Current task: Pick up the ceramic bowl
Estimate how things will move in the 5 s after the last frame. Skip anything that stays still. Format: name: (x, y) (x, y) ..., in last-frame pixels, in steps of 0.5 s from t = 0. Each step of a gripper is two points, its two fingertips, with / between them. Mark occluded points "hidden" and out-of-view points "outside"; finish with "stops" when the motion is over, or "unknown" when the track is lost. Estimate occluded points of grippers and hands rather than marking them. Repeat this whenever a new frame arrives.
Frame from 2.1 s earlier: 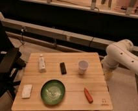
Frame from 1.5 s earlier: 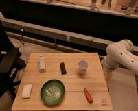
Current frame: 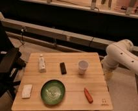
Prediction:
robot's right gripper: (106, 80)/(102, 64) (104, 80)/(100, 65) (102, 80)/(99, 65) (100, 81)/(96, 65) (98, 81)/(92, 66) (95, 81)/(85, 67) (90, 80)/(77, 69) (88, 80)/(73, 71) (85, 79)/(70, 73) (83, 79)/(67, 75) (81, 79)/(64, 78)

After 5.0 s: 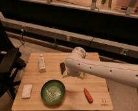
robot's right gripper: (81, 79)/(64, 78) (80, 79)/(64, 80) (79, 80)/(63, 82) (77, 80)/(62, 85) (76, 82)/(61, 87) (76, 83)/(61, 88) (76, 83)/(61, 89) (75, 85)/(61, 90) (74, 85)/(60, 90) stops

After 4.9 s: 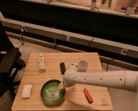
green ceramic bowl: (53, 92) (53, 92) (53, 92) (53, 92) (53, 92) (53, 92) (55, 90) (54, 88) (54, 86) (56, 84) (57, 83)
robot's right gripper: (74, 85)/(60, 90) (73, 86)/(60, 90) (73, 86)/(59, 90) (73, 86)/(59, 90) (71, 86)/(60, 90) (69, 86)/(61, 89) (66, 85)/(64, 85) (65, 83)/(64, 83) (65, 81)/(64, 81) (66, 79)/(65, 79) (66, 77)/(65, 77)

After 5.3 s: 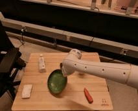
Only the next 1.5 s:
green ceramic bowl: (57, 82) (60, 79) (61, 78) (62, 77)
robot's right gripper: (67, 76)/(66, 76) (69, 74)/(68, 74) (71, 72)/(70, 72) (71, 71)/(70, 71)

